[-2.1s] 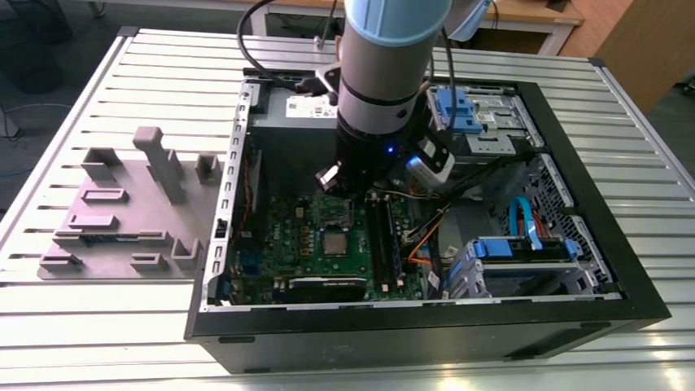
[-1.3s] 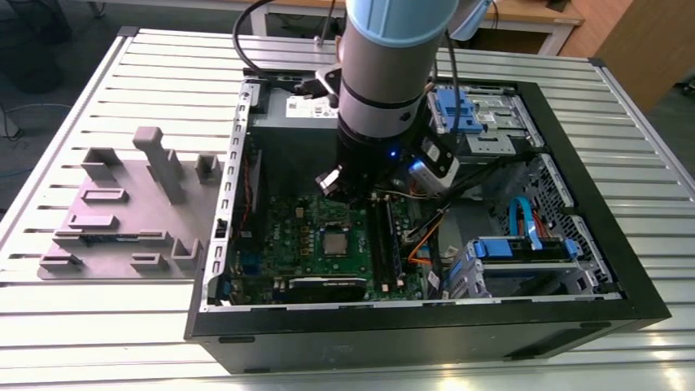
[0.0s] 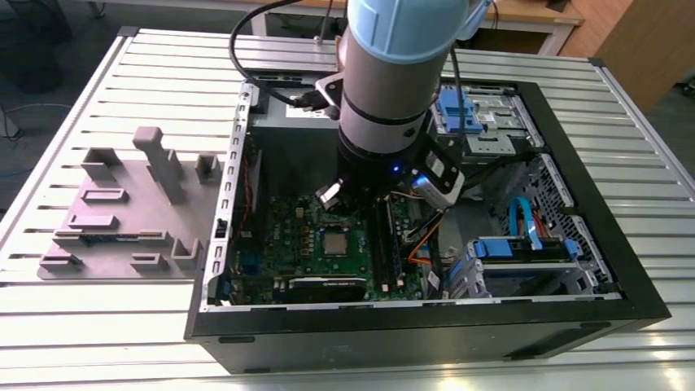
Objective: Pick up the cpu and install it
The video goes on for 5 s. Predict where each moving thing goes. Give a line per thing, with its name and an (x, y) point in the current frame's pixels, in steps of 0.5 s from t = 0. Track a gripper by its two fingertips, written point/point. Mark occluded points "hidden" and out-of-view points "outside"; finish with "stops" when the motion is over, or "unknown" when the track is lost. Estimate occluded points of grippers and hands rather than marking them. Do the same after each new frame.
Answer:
metal CPU socket load plate: (335, 216) (335, 220) (336, 228) (336, 243) stops

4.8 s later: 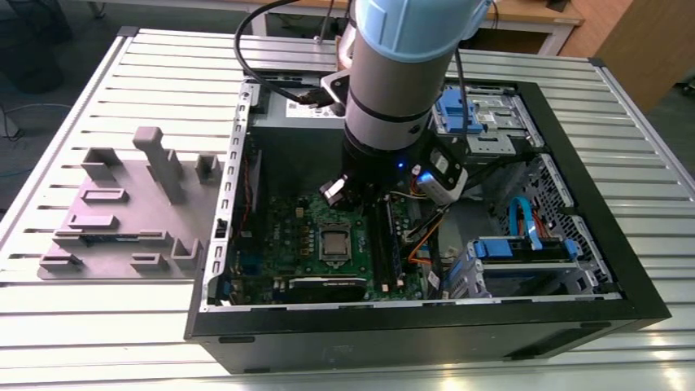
gripper: (366, 214)/(366, 214) (365, 214)/(365, 215) (364, 215)/(364, 216) (363, 219)/(363, 219) (362, 221)/(361, 221) (355, 224)/(355, 224) (349, 225)/(349, 225) stops

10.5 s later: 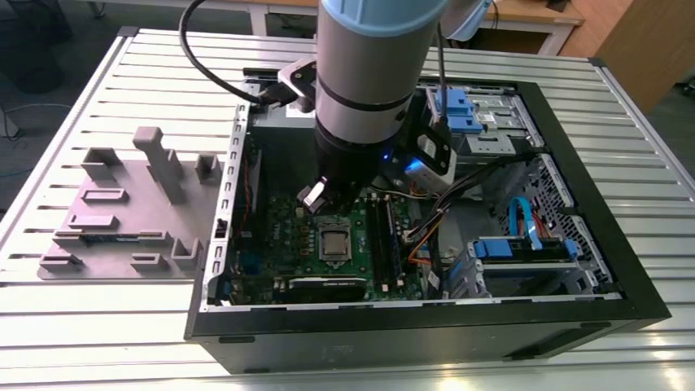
gripper: (347, 214)/(346, 214) (347, 212)/(347, 212) (347, 207)/(347, 207) (348, 204)/(348, 205) (349, 203)/(348, 203) (352, 199)/(352, 199) (357, 198)/(356, 198) (365, 198)/(365, 198) (373, 197)/(372, 197) stops

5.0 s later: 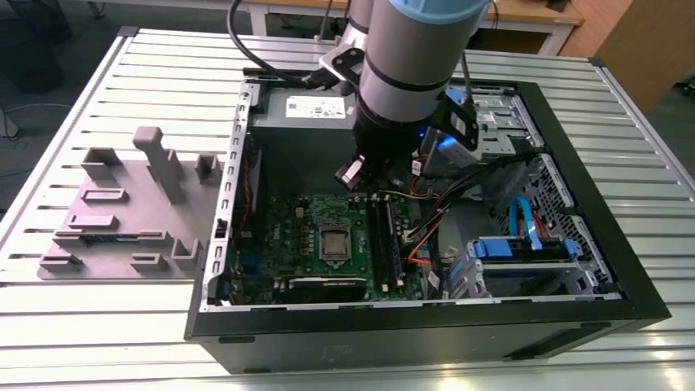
gripper: (374, 192)/(373, 192) (372, 192)/(372, 192) (369, 191)/(369, 191) (366, 188)/(366, 189) (363, 190)/(362, 190) (361, 192)/(361, 192) (361, 195)/(361, 195) (361, 198)/(361, 199) (361, 203)/(361, 203) (361, 207)/(361, 208) (361, 213)/(361, 213)

